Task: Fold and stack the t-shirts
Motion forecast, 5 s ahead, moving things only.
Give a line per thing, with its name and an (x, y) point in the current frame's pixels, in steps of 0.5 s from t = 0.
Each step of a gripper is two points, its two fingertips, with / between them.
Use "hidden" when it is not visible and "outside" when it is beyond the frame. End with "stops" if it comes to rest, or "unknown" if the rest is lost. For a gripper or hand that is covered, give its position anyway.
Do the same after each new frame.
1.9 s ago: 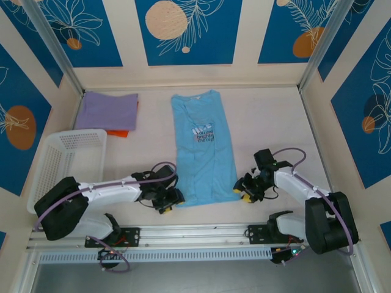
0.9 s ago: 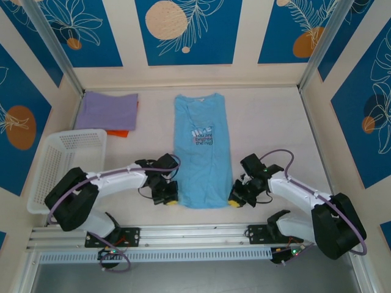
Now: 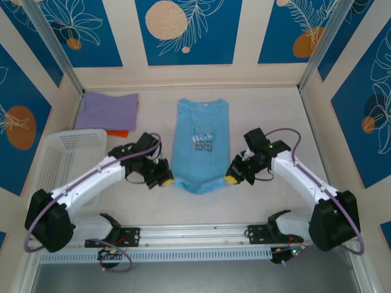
light blue t-shirt: (201, 146) (201, 142) (202, 137) (201, 135) (200, 135) (197, 141) (189, 155) (185, 161) stops
robot's left gripper: (173, 179)/(173, 179) (177, 136)/(177, 136) (179, 132)/(179, 132) (170, 131)/(181, 121) (182, 142)/(187, 140) (180, 167)/(184, 167) (161, 195)/(167, 194) (165, 177)/(173, 175) (166, 169)/(175, 164) (165, 148)/(174, 145) (166, 157)/(173, 155)
robot's right gripper: (229, 177)/(230, 177) (232, 144)/(232, 144) (232, 140)/(232, 140) (231, 131)/(237, 138) (225, 151)/(228, 154) (218, 168)/(220, 171) (212, 190)/(217, 192) (205, 174)/(208, 176) (204, 161)/(207, 163) (208, 153)/(211, 155) (211, 155)/(214, 158)

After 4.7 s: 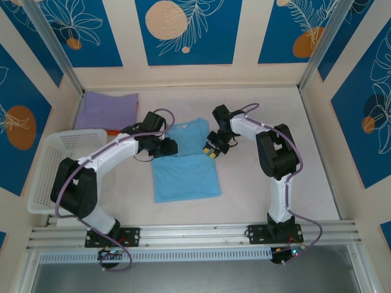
light blue t-shirt: (185, 161) (185, 159) (184, 159) (183, 159) (183, 159) (183, 159) (184, 165) (184, 173) (184, 168) (184, 161) (183, 153)
robot's left gripper: (168, 151)/(175, 150) (165, 155)/(171, 153) (152, 149)/(171, 143) (141, 200)/(153, 194) (148, 197)/(156, 191) (151, 192)/(153, 191) (150, 192)/(150, 192) (151, 202)/(151, 202) (152, 182)/(152, 182) (157, 146)/(157, 146) (147, 139)/(156, 127)
robot's right gripper: (209, 151)/(213, 154) (211, 155)/(214, 157) (216, 145)/(225, 153) (216, 190)/(226, 196) (211, 190)/(220, 195) (214, 191)/(216, 192) (215, 191)/(215, 191) (218, 202)/(218, 202) (220, 178)/(220, 178) (212, 139)/(212, 139) (209, 126)/(216, 133)

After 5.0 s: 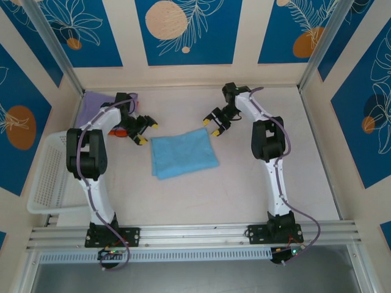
light blue t-shirt: (183, 153) (183, 153) (184, 156) (185, 157) (187, 156) (188, 155) (188, 155) (189, 154) (189, 154) (191, 154) (175, 134)
robot's left gripper: (148, 139)/(157, 128) (167, 140)/(174, 136) (164, 177)/(170, 174) (154, 161)/(164, 155) (162, 148)/(167, 145) (151, 139)/(164, 132) (155, 138)/(171, 136) (162, 146)/(177, 146) (167, 147)/(179, 148) (176, 145)/(176, 145) (165, 116)/(165, 117)
robot's right gripper: (209, 126)/(216, 133) (204, 133)/(210, 139) (200, 162)/(205, 167) (207, 153)/(213, 159) (208, 140)/(210, 141) (215, 133)/(222, 139) (214, 133)/(225, 141) (217, 145)/(228, 152) (219, 147)/(230, 155) (223, 147)/(235, 155) (233, 149)/(244, 157)

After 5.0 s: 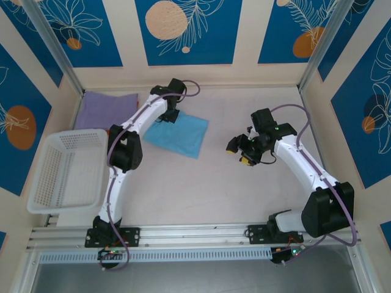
light blue t-shirt: (175, 134) (151, 122) (127, 110) (128, 103) (117, 108) (111, 110) stops
robot's left gripper: (165, 116)/(165, 116) (146, 101)/(146, 101) (125, 87)/(125, 87) (121, 83)/(122, 83) (95, 89)/(100, 91) (66, 82)/(89, 85) (117, 91)/(141, 85) (105, 149)/(128, 146) (117, 143)/(138, 145) (118, 135)/(139, 136) (117, 139)/(138, 140)
robot's right gripper: (233, 149)/(245, 158) (239, 149)/(250, 157) (235, 147)/(247, 154) (225, 144)/(237, 150) (222, 139)/(235, 144) (219, 139)/(232, 145) (238, 125)/(259, 136) (257, 145)/(280, 153) (258, 141)/(280, 147) (265, 146)/(287, 152) (258, 137)/(278, 142)

